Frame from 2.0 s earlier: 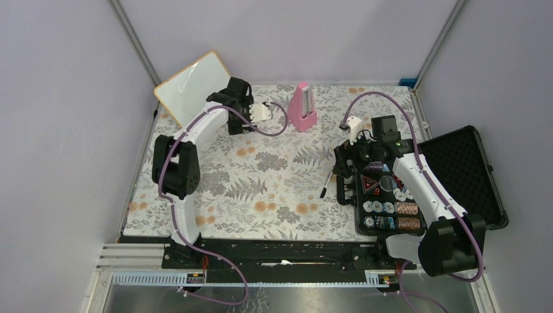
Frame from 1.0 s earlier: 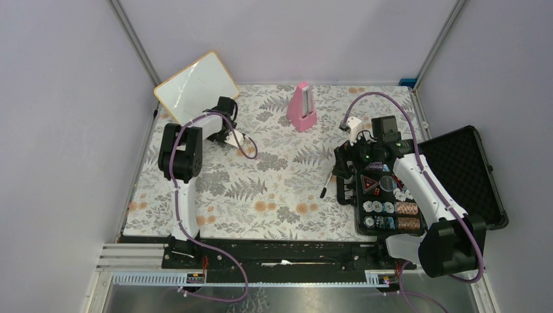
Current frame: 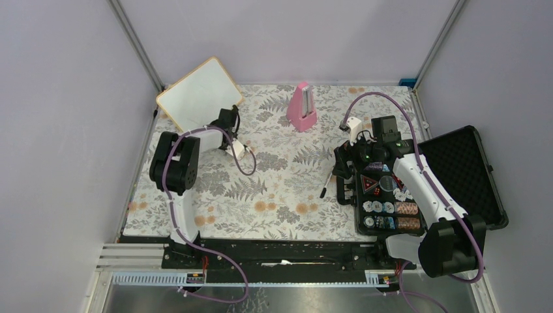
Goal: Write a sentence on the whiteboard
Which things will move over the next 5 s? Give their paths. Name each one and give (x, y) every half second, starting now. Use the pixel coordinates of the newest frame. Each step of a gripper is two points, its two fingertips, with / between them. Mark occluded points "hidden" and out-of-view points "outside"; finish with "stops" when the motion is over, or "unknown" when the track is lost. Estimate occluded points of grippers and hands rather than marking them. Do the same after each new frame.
yellow-framed whiteboard: (200, 97) (230, 124) (243, 151) (245, 158) stops
white marker pen: (327, 182) (327, 182) (327, 182) (327, 182) (327, 182) (327, 182) (327, 182) (320, 179) (312, 181) (303, 184) (300, 196)
black marker cap: (323, 193) (323, 193) (323, 193) (323, 193) (323, 193) (323, 193) (323, 193) (313, 188) (302, 187) (289, 183) (283, 189)
robot's left gripper: (213, 131)/(211, 133) (240, 162)/(238, 163) (250, 190)/(248, 192) (257, 197)/(248, 205) (278, 180)/(274, 205) (253, 130)/(266, 150) (244, 123)/(258, 134) (233, 116)/(252, 125) (224, 112)/(245, 117) (220, 112)/(239, 119) (263, 163)/(266, 186)
robot's right gripper: (333, 172)/(348, 159) (334, 174)/(349, 160) (336, 175)/(351, 161) (339, 177)/(352, 160) (335, 177)/(337, 153) (330, 179)/(324, 161) (331, 179)/(325, 168) (326, 177)/(322, 172) (318, 181)/(317, 179) (310, 190)/(309, 188) (300, 194)/(300, 193)

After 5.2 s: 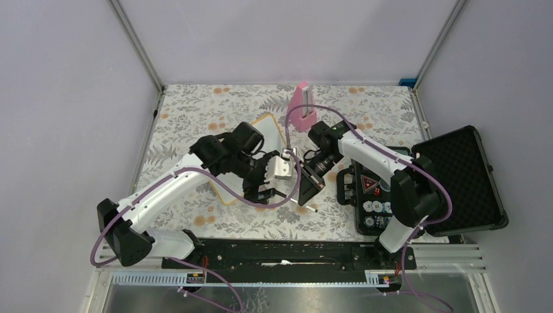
white marker pen: (300, 203) (301, 204) (295, 187) (289, 170) (288, 170) (287, 169) (285, 169) (284, 168) (287, 165) (297, 147) (301, 145)
black marker cap: (282, 195) (288, 193) (278, 185) (270, 177) (270, 178) (269, 177) (268, 177) (268, 177) (270, 174) (267, 178) (219, 150)
robot's left gripper: (271, 179)/(268, 202) (278, 194)/(275, 205) (268, 182)/(268, 184) (270, 182)/(270, 184) (271, 180)/(272, 182) (271, 180)/(271, 182) (270, 181)/(270, 183) (270, 182)/(270, 183) (270, 182)/(270, 184) (269, 179)/(269, 181) (242, 152)/(243, 153)
robot's right gripper: (299, 204)/(299, 204) (297, 209)/(297, 208) (296, 190)/(298, 183) (292, 178)/(295, 172) (283, 183)/(285, 179) (281, 180)/(284, 177) (278, 174)/(280, 173) (276, 172)/(278, 171) (278, 172)/(278, 171) (294, 147)/(295, 147) (302, 140)/(303, 140)

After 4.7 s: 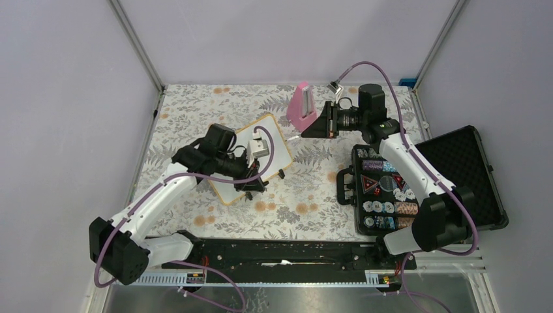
yellow-framed whiteboard: (245, 158) (245, 158) (245, 158) (245, 158) (245, 158) (245, 158) (245, 158) (245, 158) (247, 162) (263, 168) (270, 172)
white marker pen: (304, 134) (299, 155) (295, 162) (289, 167) (287, 165) (284, 159) (283, 157) (292, 149) (294, 149) (294, 149) (298, 155)
black marker cap: (264, 184) (181, 121) (178, 156) (185, 174) (189, 180) stops
robot's left gripper: (264, 187)/(264, 188) (183, 119)/(185, 120) (175, 159)/(176, 159) (186, 175)/(188, 175) (188, 180)/(194, 179) (181, 169)/(195, 169) (183, 125)/(196, 130) (226, 135)/(233, 138) (243, 145)/(244, 145) (257, 152)/(257, 152) (267, 155)/(269, 157)
robot's right gripper: (302, 134)/(302, 134) (295, 154)/(296, 154) (290, 165)/(291, 164) (284, 169)/(284, 168) (282, 167)/(283, 166) (280, 161)/(280, 160) (279, 159)/(279, 158) (289, 150)/(289, 148) (292, 149)/(293, 148) (293, 149)/(293, 148) (297, 157)/(297, 155)

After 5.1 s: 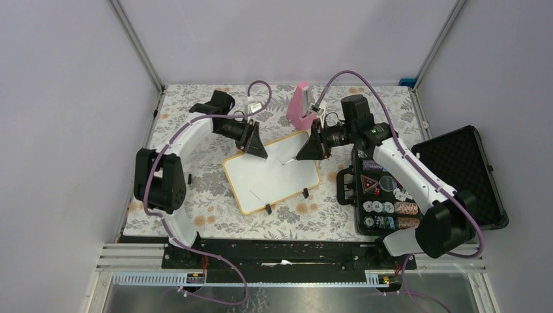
white marker pen: (299, 156) (282, 163) (275, 164) (271, 171) (276, 174) (274, 169) (266, 167) (262, 164) stops
robot's left gripper: (263, 152)/(267, 155) (234, 147)/(241, 151) (233, 151)/(238, 153) (246, 159)/(249, 161) (258, 160)/(258, 160) (242, 156)/(247, 159) (237, 156)/(239, 157) stops
robot's right gripper: (296, 157)/(297, 156) (277, 163)/(277, 161) (265, 167)/(265, 165) (265, 171)/(266, 169) (270, 177)/(270, 174) (267, 169)/(268, 166) (258, 168)/(258, 166) (253, 165)/(254, 163) (255, 162)/(256, 160) stops

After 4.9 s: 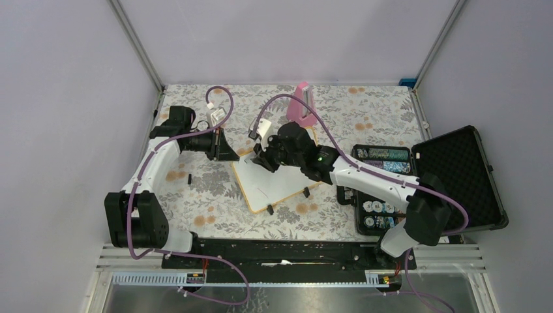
white marker pen: (262, 160) (258, 164) (260, 170) (264, 172) (267, 168) stops
robot's right gripper: (253, 159)/(255, 157) (249, 165)/(250, 163) (251, 170)/(252, 168) (256, 171)/(257, 169) (260, 168)/(261, 166) (263, 167)/(263, 165) (262, 170)/(263, 168) stops

